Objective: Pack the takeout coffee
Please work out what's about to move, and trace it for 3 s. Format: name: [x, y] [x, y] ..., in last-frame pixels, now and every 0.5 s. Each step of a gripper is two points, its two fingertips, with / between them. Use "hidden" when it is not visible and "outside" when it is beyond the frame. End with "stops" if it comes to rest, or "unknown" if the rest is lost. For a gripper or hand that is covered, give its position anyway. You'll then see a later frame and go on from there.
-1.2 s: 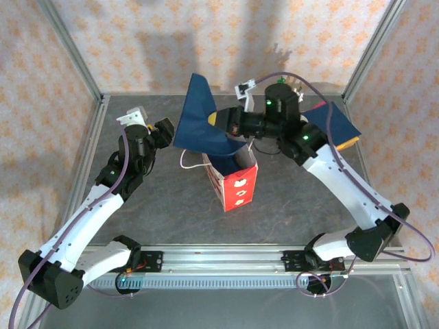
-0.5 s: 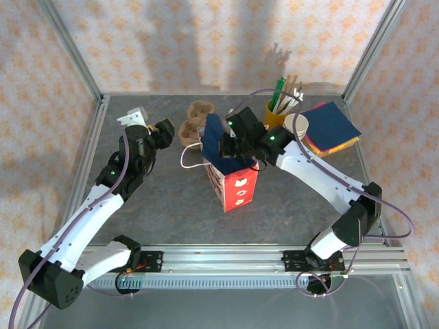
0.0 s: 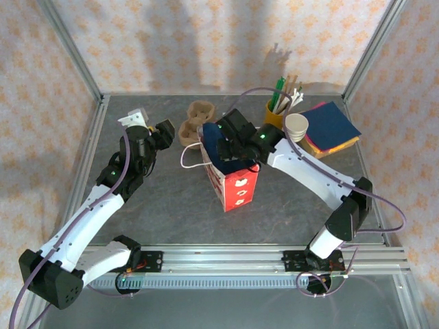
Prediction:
robot's left gripper: [151, 128]/[166, 122] [149, 127]/[165, 121] [113, 120]/[138, 108] [101, 161]/[124, 147] [109, 168]/[132, 156] [114, 160]/[138, 151] [116, 155]/[140, 147]
robot's right gripper: [223, 150]/[228, 149] [215, 117]/[230, 115] [301, 91]/[325, 101] [304, 146]/[327, 156] [301, 154]/[325, 161] [298, 148]/[321, 153] [300, 147]/[323, 153]

